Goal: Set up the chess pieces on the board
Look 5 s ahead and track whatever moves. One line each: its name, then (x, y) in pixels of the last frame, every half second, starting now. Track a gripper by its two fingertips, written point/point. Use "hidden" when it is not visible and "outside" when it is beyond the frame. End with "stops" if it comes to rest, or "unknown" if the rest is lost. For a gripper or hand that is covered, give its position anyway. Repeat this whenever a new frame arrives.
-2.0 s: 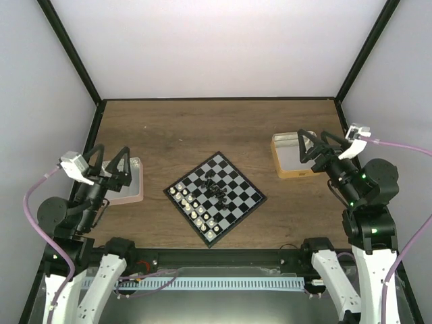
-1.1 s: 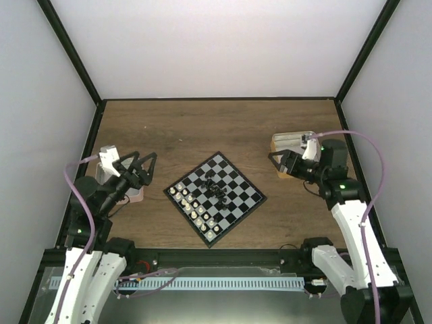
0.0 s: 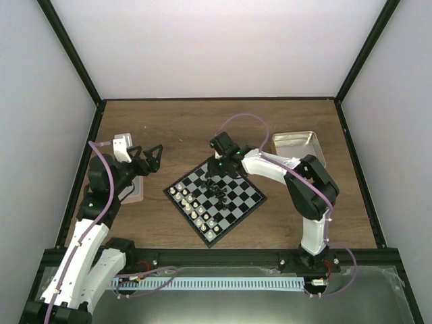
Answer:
right gripper: (207, 175)/(215, 176) (206, 176)/(214, 176) (207, 176)/(214, 176) (207, 174)/(213, 174) (207, 165)/(213, 165) (211, 157)/(217, 157) (211, 160)/(218, 160) (211, 160)/(218, 160) (211, 162)/(218, 162) stops

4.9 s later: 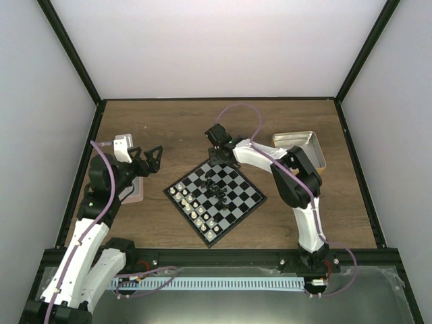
black chess pawn: (207, 176) (207, 176) (207, 176) (207, 176) (207, 174) (207, 168) (211, 164) hidden hidden hidden hidden
right gripper: (211, 163)/(219, 163) (200, 168)/(208, 169) (201, 171)/(208, 171) (201, 174)/(208, 174) (202, 174)/(208, 174) (202, 169)/(208, 169) (203, 166)/(211, 166) (202, 172)/(210, 172) (198, 183)/(206, 184) (196, 187)/(204, 188) (193, 183)/(200, 184)

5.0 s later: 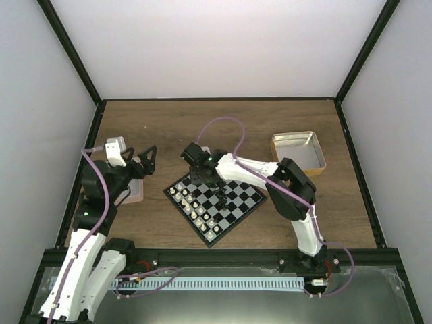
black chess knight: (209, 182) (209, 182) (209, 182) (209, 182) hidden (200, 168) (198, 169) hidden hidden hidden (200, 167)
left gripper: (133, 148)/(155, 146) (133, 148)/(155, 146) (133, 148)/(156, 146) (139, 150)/(159, 147) (167, 157)/(176, 152) (190, 171)/(194, 167) (190, 165)/(194, 162) (182, 168)/(186, 163) (180, 168)/(185, 163) (183, 168)/(188, 163) (192, 168)/(195, 164)
right gripper: (193, 183)/(200, 184) (192, 184)/(199, 184) (193, 187)/(200, 186) (196, 188)/(204, 187) (207, 187)/(212, 189) (196, 167)/(199, 173) (195, 169)/(197, 174) (204, 190)/(209, 192) (205, 194)/(211, 195) (207, 192)/(213, 194) (202, 176)/(205, 181)

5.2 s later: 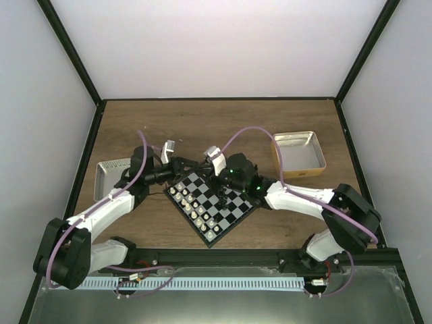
black chess knight: (200, 167) (202, 162) (205, 157) hidden hidden hidden hidden hidden (223, 164) stops
left gripper: (196, 169)/(199, 164) (200, 165)/(203, 159) (211, 167)/(216, 161) (222, 174)/(227, 169) (222, 172)/(228, 167) (220, 173)/(226, 168) (213, 165)/(219, 160) (204, 155)/(210, 150) (195, 146)/(202, 140) (192, 146)/(198, 143) (190, 145)/(197, 142)
right gripper: (198, 167)/(200, 173) (210, 172)/(212, 181) (238, 178)/(240, 191) (253, 178)/(256, 193) (254, 180)/(257, 196) (254, 180)/(257, 196) (252, 178)/(257, 190) (250, 176)/(256, 183) (247, 174)/(255, 176) (248, 167)/(256, 170) (245, 168)/(252, 170)

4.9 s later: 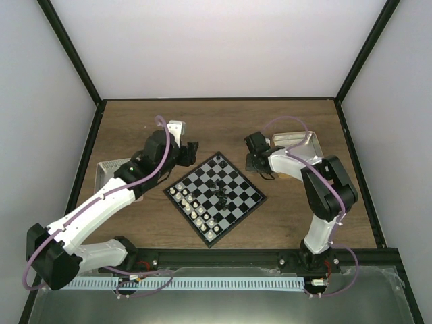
black chess bishop: (255, 167) hidden (229, 169) (229, 169) (229, 169) hidden hidden hidden hidden hidden hidden
tall black chess piece: (220, 183) (220, 183) (220, 183) (220, 183) (220, 183) (220, 183) (220, 183) (220, 183) (220, 183) (220, 183) (213, 176)
left gripper: (192, 146)/(198, 143) (184, 141)/(192, 137) (183, 142)/(191, 138) (183, 142)/(191, 138) (183, 142)/(191, 139) (182, 142)/(191, 139) (183, 143)/(192, 139) (186, 147)/(194, 144) (197, 172)/(201, 165) (200, 172)/(204, 165) (203, 174)/(206, 169)
right gripper: (247, 169)/(254, 171) (235, 163)/(242, 165) (225, 171)/(232, 172) (222, 172)/(229, 173) (221, 173)/(229, 174) (218, 178)/(226, 179) (215, 183)/(223, 184) (215, 184)/(223, 185) (215, 183)/(222, 184) (216, 183)/(222, 184) (211, 175)/(215, 178)

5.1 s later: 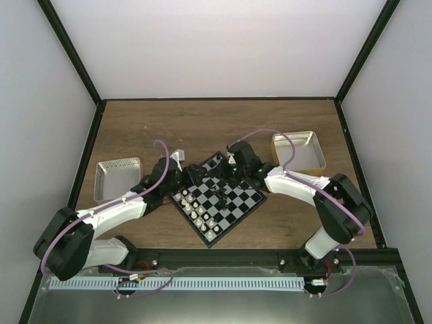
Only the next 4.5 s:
tall black chess piece: (211, 173) (210, 170) hidden hidden hidden hidden hidden hidden hidden (234, 174)
left gripper: (204, 175)/(207, 169) (206, 173)/(209, 169) (214, 175)/(218, 171) (221, 177)/(227, 174) (232, 179)/(238, 177) (236, 179)/(244, 178) (234, 178)/(241, 178) (234, 177)/(242, 177) (234, 176)/(242, 176) (216, 168)/(223, 167)
right gripper: (209, 172)/(213, 176) (211, 168)/(213, 173) (227, 165)/(228, 173) (244, 163)/(242, 172) (257, 162)/(254, 173) (264, 162)/(259, 174) (262, 162)/(257, 174) (261, 162)/(256, 174) (259, 162)/(254, 175) (241, 168)/(242, 181)

